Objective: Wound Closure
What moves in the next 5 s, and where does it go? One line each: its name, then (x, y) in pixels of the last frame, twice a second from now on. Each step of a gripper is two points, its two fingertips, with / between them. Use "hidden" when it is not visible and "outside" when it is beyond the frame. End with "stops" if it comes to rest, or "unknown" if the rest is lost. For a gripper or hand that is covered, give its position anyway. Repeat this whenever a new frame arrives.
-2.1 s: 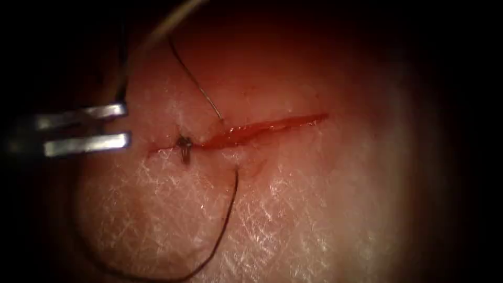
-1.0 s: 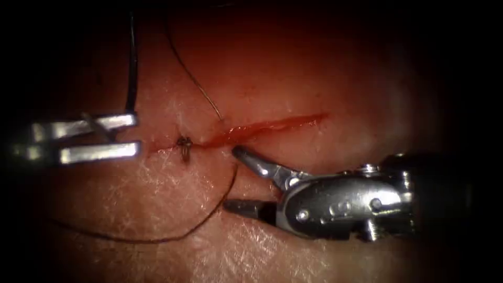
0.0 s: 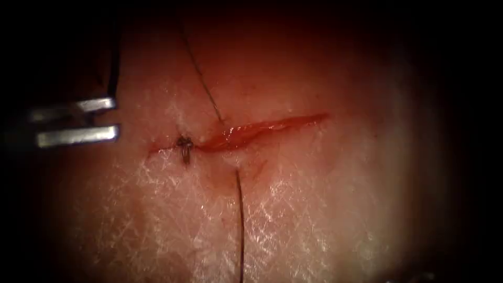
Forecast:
dark suture thread: (234, 161) (224, 181) (224, 181) (222, 180) (220, 174) (234, 160) (233, 157) (234, 157) (234, 157) (234, 157) (232, 180)
curved suture needle: (116, 61) (105, 54) (106, 54) (110, 55) stops
left gripper: (115, 103)/(119, 132) (102, 93)/(105, 121) (103, 91)/(106, 119) (109, 93)/(113, 121) (109, 94)/(113, 122) stops
right gripper: outside outside (283, 177)/(270, 232) (240, 169)/(230, 214) (211, 200)/(209, 212) outside outside (295, 247)/(291, 267) (288, 177)/(275, 234) (244, 170)/(233, 225) (223, 184)/(220, 202)

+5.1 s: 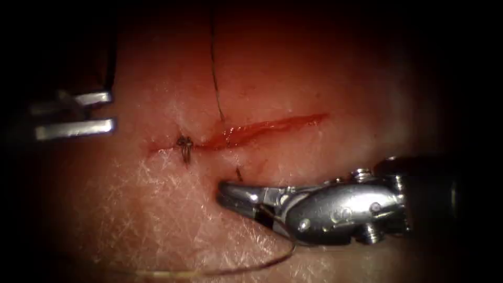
dark suture thread: (232, 185) (230, 159) stops
left gripper: (111, 97)/(115, 125) (113, 98)/(117, 126) (111, 98)/(115, 126) (110, 97)/(114, 126) (111, 97)/(115, 125) (110, 97)/(114, 125) (104, 93)/(108, 120) stops
right gripper: (219, 186)/(218, 197) outside outside outside outside (226, 210)/(224, 222) outside outside outside outside (244, 179)/(236, 215)

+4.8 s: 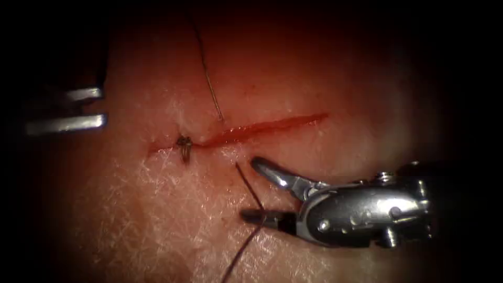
dark suture thread: (233, 157) (233, 157) (230, 160) (229, 161) (225, 158) (226, 159) (229, 161) (229, 161) (228, 160) (222, 153) (216, 145)
curved suture needle: (104, 57) (104, 57) (103, 57) (102, 58) (69, 114) hidden hidden (77, 110) hidden hidden (98, 75)
left gripper: (102, 93)/(106, 120) (102, 94)/(105, 121) (102, 94)/(105, 121) (101, 94)/(104, 122) (68, 150)/(71, 171) (53, 177)/(56, 189) (45, 192)/(46, 197) outside (134, 79)/(145, 149) (133, 91)/(145, 145) (132, 103)/(146, 141)
right gripper: (252, 162)/(240, 215) (231, 204)/(229, 215) outside (241, 274)/(234, 282) (276, 276)/(268, 282) (291, 274)/(282, 282) (297, 270)/(288, 282) (307, 269)/(298, 282) (316, 247)/(304, 269) (328, 151)/(307, 199) (340, 55)/(310, 130)

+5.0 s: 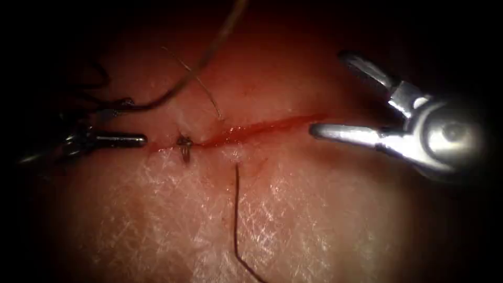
dark suture thread: (216, 145) (210, 152) (218, 177) (237, 196) (237, 185) (236, 173) (238, 162) (239, 157) stops
curved suture needle: (98, 75) (93, 79) (85, 83) hidden hidden (94, 71) (99, 70) (102, 68) (103, 67) (105, 68) (107, 69)
left gripper: (132, 103)/(146, 141) (142, 162)/(155, 212) (140, 191)/(149, 236) (152, 198)/(159, 241) (181, 206)/(183, 258) (210, 215)/(207, 276) (273, 222)/(268, 282) (331, 228)/(328, 282) (340, 219)/(338, 263) (299, 187)/(300, 212) (294, 190)/(300, 222)
right gripper: (340, 55)/(310, 130) (256, 28)/(237, 70) (194, 53)/(185, 78) (195, 62)/(194, 75) (230, 40)/(226, 62) (265, 19)/(259, 49) (322, 43)/(317, 80) (334, 66)/(330, 106) (319, 74)/(316, 119) (321, 93)/(322, 146) (329, 97)/(333, 153)

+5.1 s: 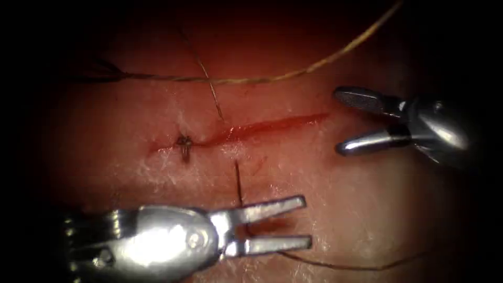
dark suture thread: (240, 157) (238, 155) (235, 160) (227, 153) (213, 130) (208, 130) (216, 136) (236, 150) (237, 157) (227, 157) (224, 157)
curved suture needle: (108, 68) (107, 67) (102, 65) (96, 64) hidden hidden hidden hidden hidden hidden hidden
left gripper: (304, 201)/(311, 242) (385, 230)/(387, 282) (399, 220)/(402, 261) (319, 169)/(321, 185) (255, 104)/(258, 120) (250, 104)/(253, 121) (238, 92)/(246, 140) (213, 47)/(236, 174) (202, 47)/(221, 149) (243, 29)/(267, 130) (261, 11)/(285, 96)
right gripper: (333, 94)/(336, 149) (314, 75)/(314, 128) (297, 74)/(296, 127) (278, 110)/(280, 167) (211, 147)/(204, 204) (156, 136)/(141, 174) (164, 154)/(159, 167) (202, 181)/(200, 190) (212, 202)/(211, 212) (205, 208)/(205, 217) (203, 211)/(203, 221)

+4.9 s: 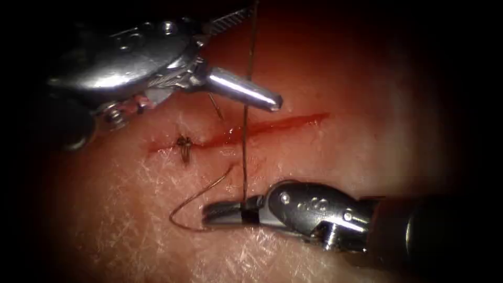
dark suture thread: (224, 157) (225, 158) (232, 162) (242, 165) (236, 171) (250, 169) (245, 158) (241, 148) (235, 139) (233, 128) (240, 126)
left gripper: (255, 11)/(281, 104) (262, 10)/(279, 61) (201, 14)/(203, 26) (174, 46)/(178, 61) (169, 68)/(171, 87) (226, 51)/(229, 68) (207, 75)/(209, 90) (188, 100)/(189, 112) (184, 135)/(186, 148) (207, 137)/(209, 152) (240, 94)/(243, 111)
right gripper: (203, 211)/(203, 221) (207, 210)/(208, 229) (234, 188)/(238, 246) (305, 138)/(306, 212) (280, 164)/(280, 178) (182, 164)/(182, 172) (185, 140)/(183, 174) (188, 116)/(184, 175) (195, 88)/(184, 144) (182, 92)/(170, 140) (161, 118)/(150, 164)

